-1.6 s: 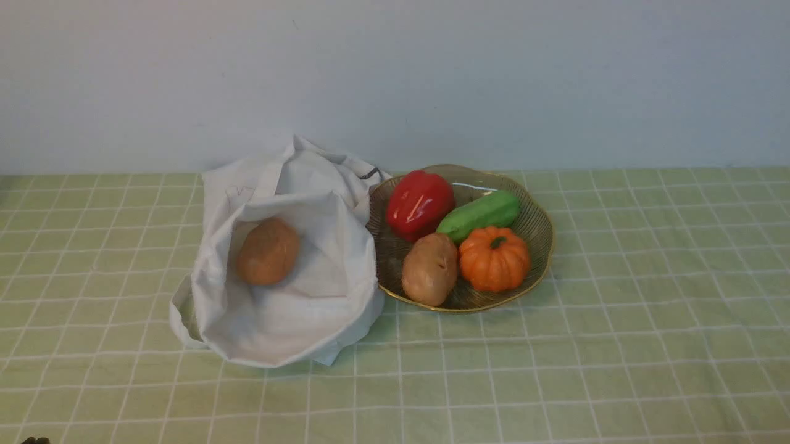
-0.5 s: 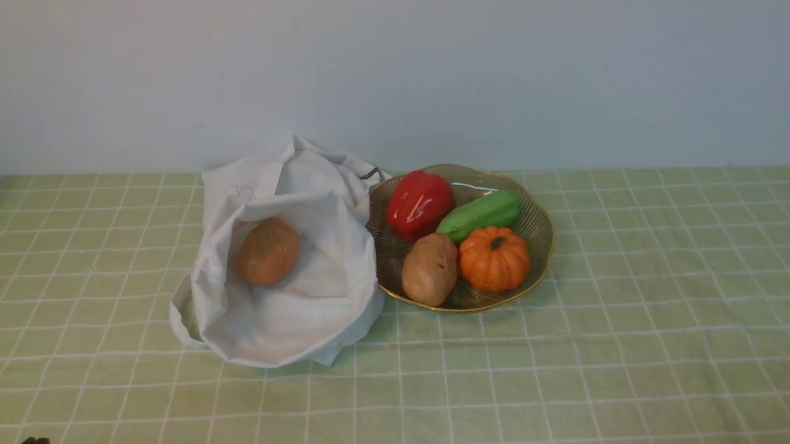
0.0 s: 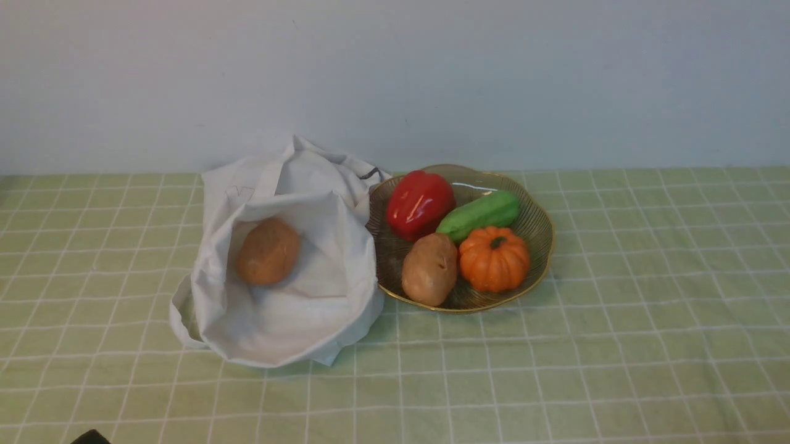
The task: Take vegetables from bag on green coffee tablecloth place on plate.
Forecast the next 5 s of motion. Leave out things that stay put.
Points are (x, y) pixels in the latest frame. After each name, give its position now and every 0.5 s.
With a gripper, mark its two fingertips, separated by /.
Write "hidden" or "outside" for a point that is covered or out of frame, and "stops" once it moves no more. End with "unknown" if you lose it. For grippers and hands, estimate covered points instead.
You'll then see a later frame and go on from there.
brown potato: (267, 252) (267, 252) (267, 252) (267, 252) (267, 252) (267, 252) (265, 268) (349, 289) (458, 231) (441, 201) (451, 201)
robot's left gripper: outside (72, 413)/(72, 413) (142, 405)/(142, 405) (259, 377)/(259, 377) (275, 250)/(294, 253) (245, 243)/(292, 260) (247, 265)/(284, 279) (320, 290)/(363, 297) (432, 230)/(474, 234) (418, 192)/(454, 206) (414, 192)/(458, 210)

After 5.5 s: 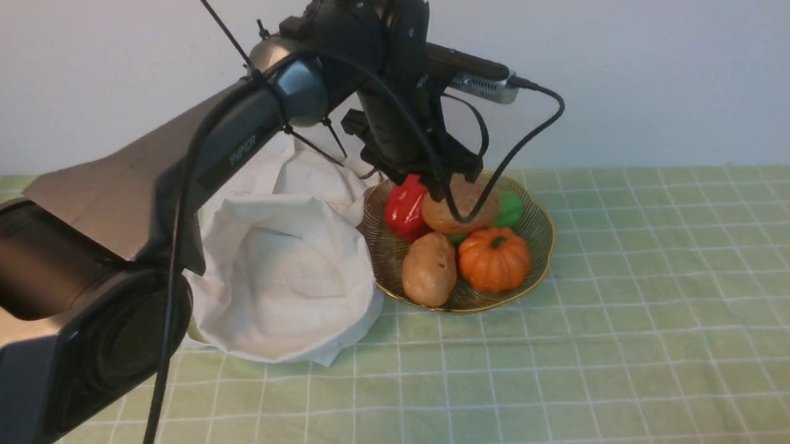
robot's left gripper: (409, 180)/(440, 194) (396, 69)/(396, 69) (209, 291)/(209, 291) (218, 432)/(218, 432) outside (116, 373)/(116, 373) (51, 428)/(51, 428) outside stops

